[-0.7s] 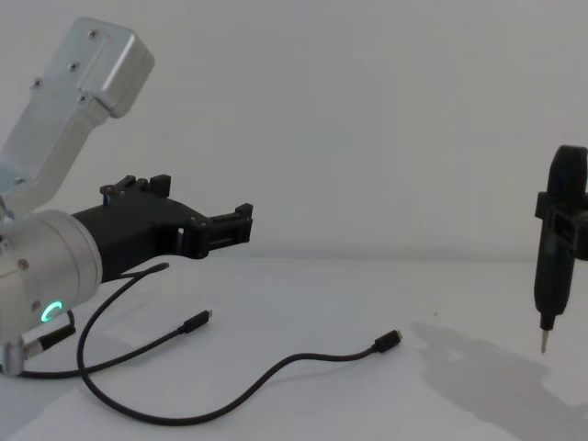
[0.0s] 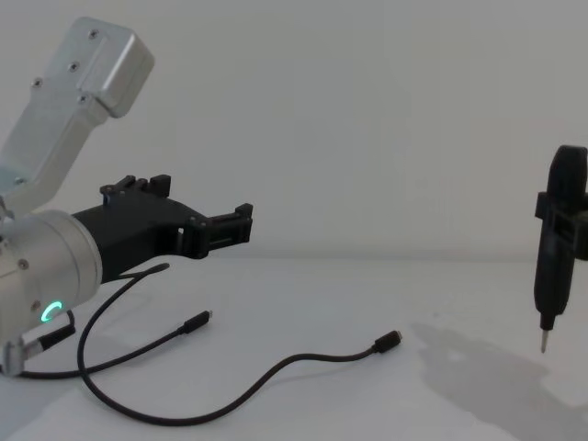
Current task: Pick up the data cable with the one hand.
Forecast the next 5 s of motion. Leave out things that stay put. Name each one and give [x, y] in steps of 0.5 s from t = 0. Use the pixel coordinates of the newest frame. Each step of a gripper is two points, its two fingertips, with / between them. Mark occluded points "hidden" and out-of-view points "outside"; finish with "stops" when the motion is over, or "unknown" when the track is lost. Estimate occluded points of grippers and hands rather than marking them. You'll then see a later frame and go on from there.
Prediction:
left gripper: [163, 185]/[245, 214] [186, 170]/[265, 199] [210, 155]/[285, 184] [255, 138]/[322, 166] [298, 137]/[355, 161] [335, 170]/[383, 193] [342, 206]/[394, 235] [334, 238]/[394, 274] [317, 267]/[383, 308] [300, 295]/[370, 340] [282, 321]/[351, 365]

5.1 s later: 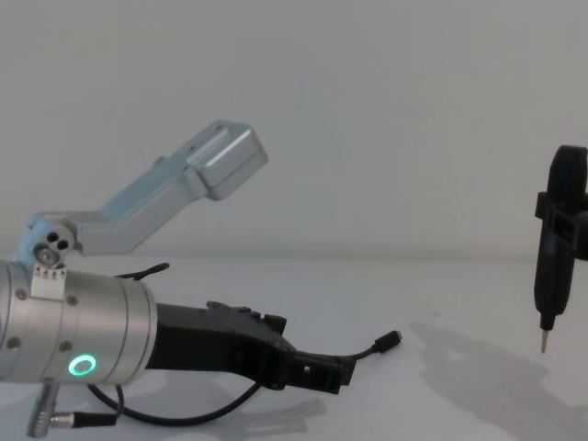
black voltage tester pen: [558, 241] [558, 241] [558, 241] [555, 239] [500, 227] [452, 219] [432, 229] [412, 239] [405, 242] [402, 244] [400, 244]
left gripper: [278, 326]/[347, 370] [282, 340]/[334, 375] [286, 354]/[322, 380] [290, 367]/[308, 382] [292, 369]/[304, 381] stops
right gripper: [542, 206]/[579, 202] [542, 206]/[579, 202] [542, 206]/[579, 202] [539, 204]/[576, 200] [485, 194]/[521, 190] [437, 188]/[473, 184] [417, 198]/[452, 194] [397, 208]/[431, 204] [391, 211]/[424, 207] [388, 213]/[420, 209] [386, 214]/[418, 210]

